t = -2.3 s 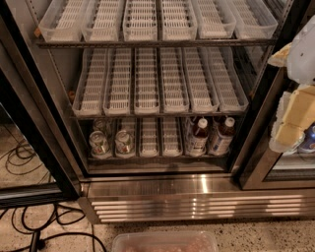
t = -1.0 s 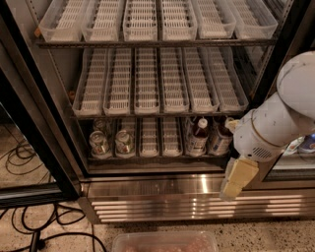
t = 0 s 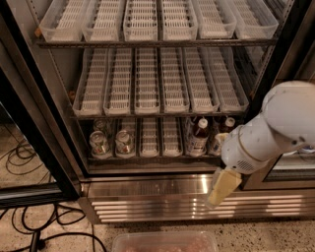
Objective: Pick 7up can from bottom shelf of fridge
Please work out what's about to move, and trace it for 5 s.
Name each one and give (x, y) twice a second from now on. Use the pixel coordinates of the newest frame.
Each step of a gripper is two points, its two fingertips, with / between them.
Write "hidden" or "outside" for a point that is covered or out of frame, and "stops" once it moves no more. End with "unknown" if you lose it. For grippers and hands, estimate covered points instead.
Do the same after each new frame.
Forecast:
robot gripper: (208, 206)/(216, 136) (190, 202)/(203, 138) (177, 198)/(193, 138) (172, 198)/(188, 138) (160, 201)/(181, 143) (147, 201)/(173, 147) (137, 198)/(164, 146) (130, 196)/(157, 146) (127, 195)/(157, 146) (115, 199)/(150, 153) (107, 194)/(148, 156)

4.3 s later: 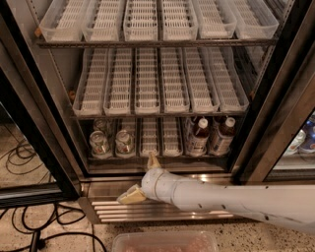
robot gripper: (118, 200)/(151, 153) (110, 196)/(149, 155) (110, 187)/(153, 151) (114, 176)/(160, 143) (114, 170)/(159, 141) (112, 167)/(156, 142) (110, 166)/(154, 143) (111, 162)/(150, 142) (111, 159)/(145, 141) (111, 157)/(141, 140) (110, 154)/(139, 139)

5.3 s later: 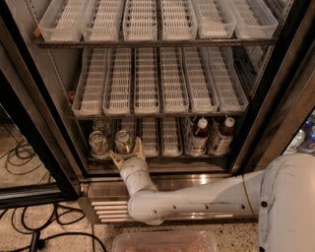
robot gripper: (110, 152)/(138, 138) (111, 146)/(140, 133) (111, 146)/(138, 133) (110, 146)/(136, 133) (110, 145)/(135, 135) stops

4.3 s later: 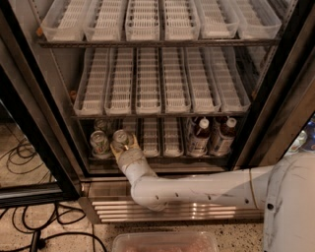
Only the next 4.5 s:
7up can: (123, 142) (123, 142) (123, 141) (123, 140) (126, 138) (132, 141) (137, 145) (141, 150) (139, 157) (137, 165)
robot gripper: (111, 144)/(134, 135) (110, 144)/(134, 134) (110, 143)/(134, 134) (110, 142)/(135, 132) (112, 142)/(137, 128) (118, 146)/(142, 131) (124, 151)/(147, 134) (127, 156)/(150, 138) (125, 162)/(148, 143) (124, 171)/(145, 148)

